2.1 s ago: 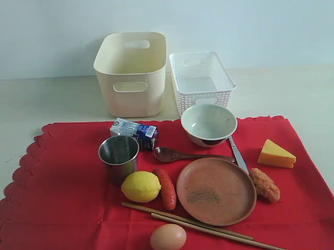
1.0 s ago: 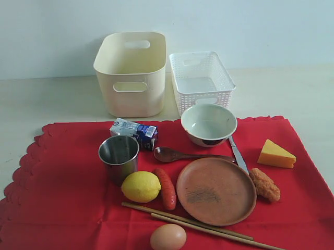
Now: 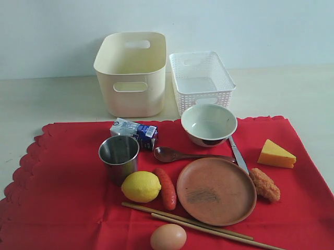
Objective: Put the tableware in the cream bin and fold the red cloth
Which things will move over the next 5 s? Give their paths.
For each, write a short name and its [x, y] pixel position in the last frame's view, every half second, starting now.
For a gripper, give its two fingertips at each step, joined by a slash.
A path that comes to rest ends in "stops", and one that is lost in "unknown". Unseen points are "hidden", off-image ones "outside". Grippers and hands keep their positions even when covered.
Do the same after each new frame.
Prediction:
yellow cheese wedge: [277, 155] [277, 155] [277, 155] [277, 155] [277, 155] [277, 155] [277, 155] [277, 155] [276, 155] [275, 157] [272, 149]
robot's right gripper: outside outside outside outside outside [311, 99]/[311, 99] [269, 115]/[286, 114] [268, 144]/[290, 137] [270, 165]/[283, 150] [266, 164]/[279, 148] [261, 158]/[272, 147]

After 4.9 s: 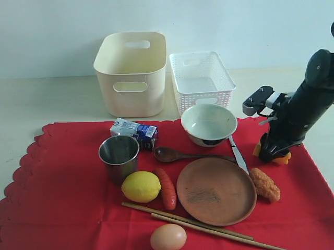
yellow cheese wedge: [272, 152] [266, 124] [235, 76] [220, 50] [205, 62] [200, 76] [203, 83] [203, 85] [196, 95] stops
robot's right gripper: [262, 161]/[272, 149] [257, 133]/[270, 124] [217, 79]/[231, 76] [208, 45]/[222, 42] [195, 61]/[208, 55] [191, 80]/[204, 74] [195, 89]/[209, 83] [196, 92]/[209, 86] [193, 93]/[211, 86] [199, 70]/[218, 62] [230, 74]/[251, 65]

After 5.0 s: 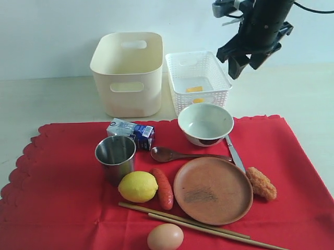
fried chicken piece: [264, 185] [264, 185] [264, 185] [264, 185] [264, 186] [269, 174] [253, 134] [217, 86] [208, 77] [211, 88] [208, 96]
robot's right gripper: [230, 74]/[251, 65] [255, 121]/[278, 110] [266, 153]/[291, 142] [254, 187]/[276, 177] [261, 195]/[275, 187] [268, 188]/[282, 179] [254, 146]/[270, 138] [204, 68]/[218, 65] [206, 79]/[218, 74] [208, 88]/[221, 83] [208, 77]/[224, 70]

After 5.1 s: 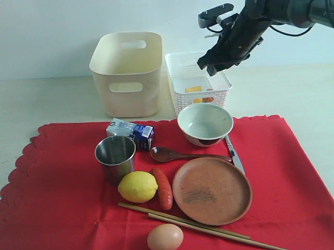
blue and white milk carton: [133, 134] [133, 134] [133, 134] [133, 134] [133, 134] [132, 134] [129, 134] [129, 124] [130, 105] [138, 120] [143, 135]
steel cup: [118, 159] [118, 159] [118, 159] [118, 159] [118, 159] [113, 161] stops
robot's right gripper: [209, 74]/[225, 67] [204, 68]/[222, 62] [187, 72]/[204, 68] [133, 97]/[150, 85] [118, 120]/[139, 104] [118, 135]/[141, 117] [122, 141]/[138, 128] [118, 112]/[132, 102] [120, 99]/[135, 90] [130, 123]/[144, 114] [143, 140]/[155, 131]

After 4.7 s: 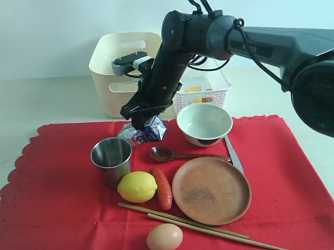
blue and white milk carton: [142, 132] [144, 137] [145, 138] [145, 137] [147, 132] [147, 114] [162, 91] [189, 64] [196, 62] [189, 76] [191, 79]
robot's right gripper: [134, 128]/[148, 119] [143, 140]/[155, 131] [143, 139]/[160, 122] [144, 140]/[160, 122] [146, 145]/[159, 132] [142, 122]/[156, 109] [152, 89]/[168, 79] [194, 41]/[212, 40] [191, 62]/[207, 59] [183, 80]/[197, 73] [184, 62]/[206, 49]

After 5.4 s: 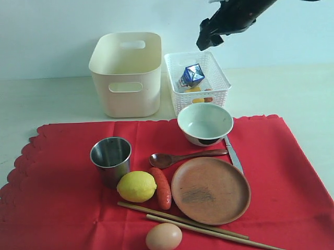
yellow lemon: [139, 187] [139, 187] [139, 187] [139, 187] [137, 187] [135, 186] [135, 186] [138, 175] [141, 158] [166, 99] [205, 49]
robot's right gripper: [200, 46]/[224, 32] [209, 54]/[236, 46] [183, 127]/[202, 108] [143, 188]/[148, 152] [135, 205]/[141, 170] [130, 200]/[138, 162] [132, 202]/[140, 175] [139, 210]/[146, 181] [145, 180]/[149, 149] [166, 117]/[175, 90] [200, 55]/[219, 41]

